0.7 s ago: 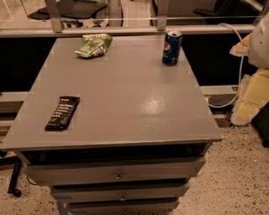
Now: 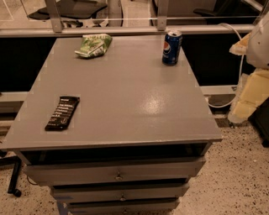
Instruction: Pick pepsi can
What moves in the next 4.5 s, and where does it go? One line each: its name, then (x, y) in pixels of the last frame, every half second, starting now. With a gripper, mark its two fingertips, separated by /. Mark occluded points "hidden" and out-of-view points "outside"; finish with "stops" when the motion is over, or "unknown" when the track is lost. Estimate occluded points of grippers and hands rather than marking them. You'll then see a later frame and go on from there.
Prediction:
blue Pepsi can: (172, 48) (172, 48) (172, 48) (172, 48) (172, 48) (172, 48) (172, 48) (170, 46) (167, 45) (166, 44)
robot gripper: (234, 120)/(230, 50) (218, 106)/(225, 48) (202, 92)/(219, 45) (194, 78)/(217, 41) (186, 68)/(211, 39) (178, 63)/(201, 39) (168, 63)/(189, 40) (163, 58)/(180, 39) (158, 53)/(171, 38) (155, 50)/(165, 38)

